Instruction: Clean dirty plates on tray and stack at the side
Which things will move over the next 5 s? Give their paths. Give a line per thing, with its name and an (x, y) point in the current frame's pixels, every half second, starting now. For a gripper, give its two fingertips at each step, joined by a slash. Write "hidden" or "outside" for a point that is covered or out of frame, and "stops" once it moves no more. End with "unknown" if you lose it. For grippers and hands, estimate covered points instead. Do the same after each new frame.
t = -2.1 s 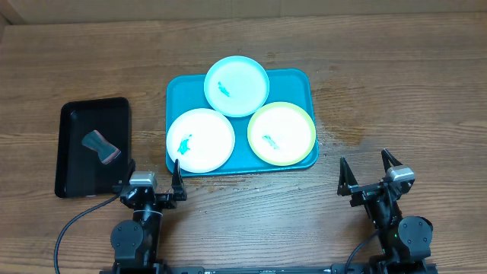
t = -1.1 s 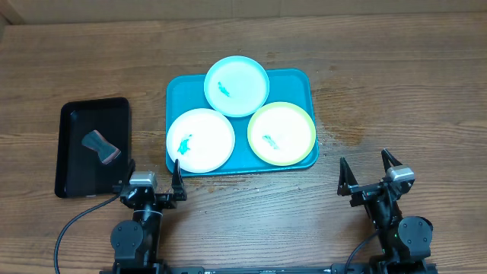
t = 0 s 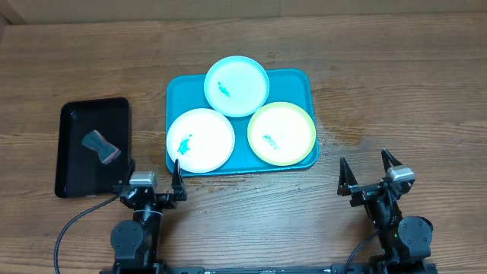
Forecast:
robot's left gripper: (135, 163)/(175, 162) (135, 163)/(175, 162) (135, 163)/(175, 162) (149, 152)/(186, 171) (100, 135)/(149, 131) (75, 115)/(114, 90) (70, 144)/(96, 114) (94, 164)/(117, 137) (104, 159)/(116, 149) (89, 152)/(115, 129) (95, 137)/(95, 137)

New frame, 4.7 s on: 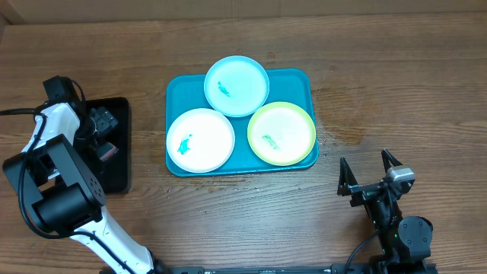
green and pink sponge: (100, 145) (100, 147) (101, 148) (105, 152) (106, 151) (93, 136) (81, 121) (78, 115) (80, 104) (136, 110) (183, 127)
robot's left gripper: (84, 149)/(110, 126) (83, 150)/(103, 133) (98, 156)/(111, 144) (96, 164)/(122, 140) (110, 155)/(113, 153) (93, 150)/(110, 137) (92, 147)/(92, 147) (80, 115)/(80, 115) (85, 117)/(85, 117) (130, 104)/(131, 104) (209, 133)/(209, 133)

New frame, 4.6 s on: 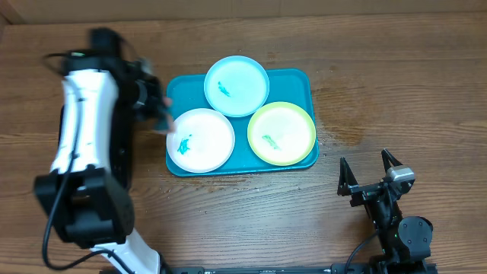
green and pink sponge: (164, 116) (188, 130) (208, 140) stops
robot's left gripper: (160, 111)/(160, 111) (209, 136)/(211, 135) (193, 131)/(208, 125) (201, 140)/(217, 136) (208, 138)/(210, 137) (207, 138)/(209, 137) (206, 138)/(209, 137) (198, 139)/(217, 135) (198, 139)/(213, 136) stops
robot's right gripper: (342, 158)/(381, 150) (342, 158)/(381, 150) (342, 158)/(381, 150) (342, 158)/(381, 150) (342, 158)/(381, 150) (340, 166)/(379, 143) (382, 144)/(443, 117) (294, 112)/(325, 105) (241, 108)/(256, 106) (225, 128)/(240, 125) (227, 133)/(242, 131)

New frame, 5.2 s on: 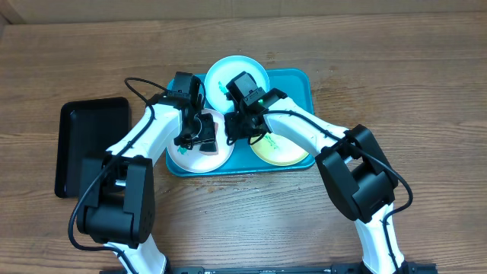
green and pink sponge: (209, 139) (209, 139) (209, 139) (204, 137) (197, 132) (198, 126) (198, 137) (174, 142) (107, 129) (106, 139) (105, 149)
white plate: (200, 140) (200, 140) (200, 140) (201, 140) (202, 140) (202, 140) (202, 140) (197, 142) (198, 145) (203, 136) (208, 126)
robot's left gripper: (197, 139)/(212, 136) (199, 139)/(211, 136) (201, 140)/(211, 138) (204, 142)/(205, 141) (169, 145)/(169, 145) (200, 123)/(200, 123) (194, 135)/(195, 135) (162, 139)/(163, 139) (96, 129)/(96, 128) (99, 149)/(102, 146) (79, 148)/(103, 122)
robot's right gripper: (228, 133)/(240, 131) (233, 134)/(234, 133) (233, 134)/(234, 134) (233, 134)/(234, 134) (233, 135)/(234, 135) (234, 133)/(235, 133) (235, 134)/(235, 134) (230, 136)/(230, 136) (230, 137)/(230, 137) (232, 137)/(232, 137) (240, 117)/(240, 117)

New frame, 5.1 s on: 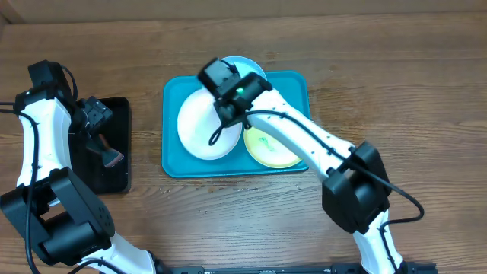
green and pink sponge: (105, 151) (105, 151) (105, 151) (105, 151) (105, 151) (105, 151) (107, 153) (103, 151) (138, 123) (188, 128) (188, 142)
white plate: (209, 124) (195, 104) (194, 106) (205, 119) (199, 139) stops
robot's left gripper: (78, 148)/(104, 120) (80, 147)/(106, 119) (84, 146)/(109, 118) (88, 141)/(104, 123) (94, 155)/(112, 135) (92, 155)/(110, 136) (99, 158)/(112, 144) (100, 151)/(100, 151) (142, 120)/(142, 120) (195, 133)/(195, 133) (181, 142)/(181, 142)
robot's right gripper: (240, 106)/(240, 106) (220, 86)/(220, 86) (201, 96)/(201, 96) (240, 107)/(240, 107) (232, 129)/(232, 129) (234, 130)/(234, 130) (231, 135)/(231, 135) (231, 135)/(231, 135) (234, 132)/(234, 132) stops

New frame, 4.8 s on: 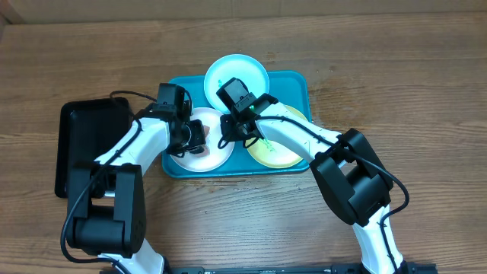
green and pink sponge: (196, 141) (176, 145) (172, 135) (169, 126) (137, 124) (102, 135) (99, 138) (100, 137) stops
white plate: (200, 140) (198, 141) (198, 139) (198, 138) (193, 131) (189, 104) (192, 104) (237, 103) (310, 91) (342, 102) (343, 102)
robot's left gripper: (196, 142)/(196, 142) (167, 142)/(167, 141) (199, 139)/(199, 139) (168, 149)/(168, 149) (122, 110)/(122, 110) (92, 137)/(92, 136) (94, 136)/(95, 136) (97, 135)/(97, 135) stops
robot's right gripper: (234, 132)/(235, 132) (232, 133)/(232, 133) (233, 132)/(233, 132) (232, 132)/(233, 132) (226, 120)/(226, 120) (205, 87)/(205, 87) (208, 85)/(208, 85) (232, 90)/(232, 90) (349, 79)/(349, 79) (367, 116)/(373, 120) (331, 45)/(360, 57)

